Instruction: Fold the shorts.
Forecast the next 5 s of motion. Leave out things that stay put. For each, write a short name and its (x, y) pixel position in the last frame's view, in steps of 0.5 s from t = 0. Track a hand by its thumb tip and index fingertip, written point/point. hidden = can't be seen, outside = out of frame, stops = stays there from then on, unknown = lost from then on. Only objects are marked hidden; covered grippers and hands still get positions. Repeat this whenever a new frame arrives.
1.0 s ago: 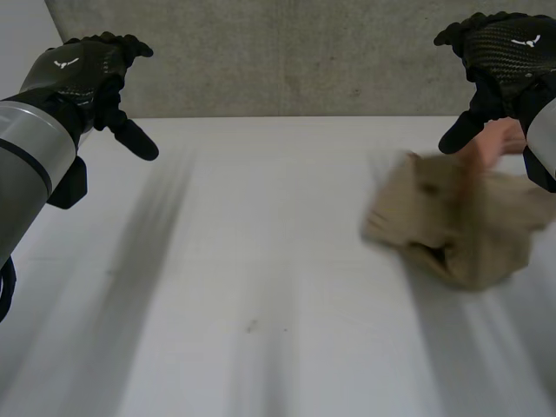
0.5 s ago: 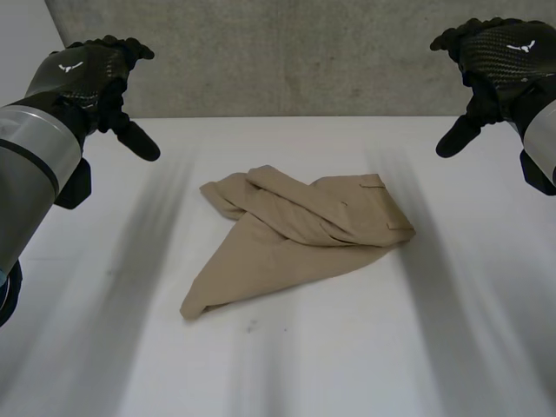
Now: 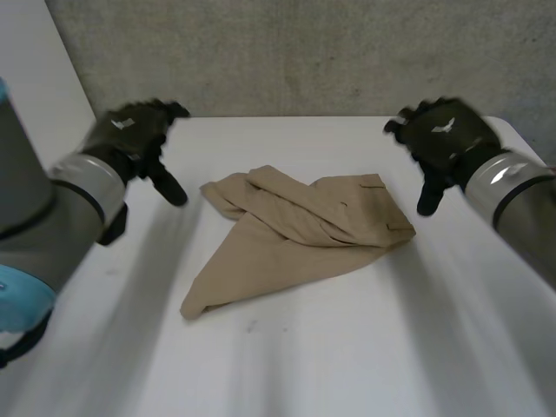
khaki shorts: (294, 233) (294, 232) (304, 240) (326, 264) (327, 265) (303, 238) (291, 181) (299, 129) (275, 142) (280, 230) (291, 271)
left robot hand: (182, 201)/(186, 114) (222, 287)/(231, 233) (220, 279)/(225, 261) (226, 277)/(230, 257) (225, 249)/(227, 230) (209, 205)/(211, 187) (135, 80)/(141, 68) outside (142, 128)/(141, 106) (181, 284)/(185, 265) (162, 369)/(175, 341)
right robot hand: (425, 210)/(387, 129) (381, 232)/(359, 183) (383, 197)/(373, 174) (405, 147)/(397, 119) (398, 264)/(379, 203) (423, 252)/(406, 205) (474, 94)/(472, 72) (468, 28)/(464, 9) (427, 106)/(418, 88) (387, 277)/(376, 255) (446, 330)/(412, 295)

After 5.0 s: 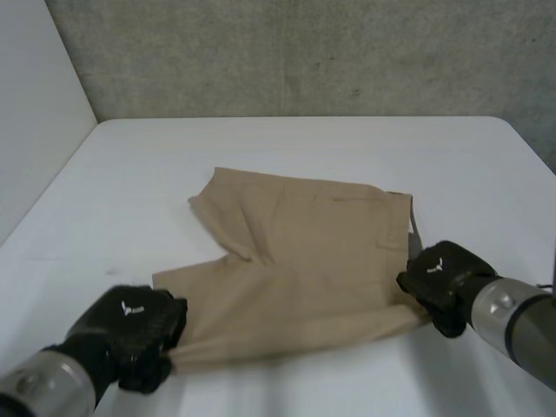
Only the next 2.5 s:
khaki shorts: (291, 271) (288, 297) stops
left robot hand: (162, 369)/(175, 341) (171, 281)/(201, 197) (165, 271)/(187, 204) (158, 261)/(174, 211) (210, 235)/(232, 190) (182, 241)/(199, 215)
right robot hand: (446, 330)/(412, 295) (435, 362)/(393, 324) (433, 357)/(393, 320) (431, 351)/(393, 316) stops

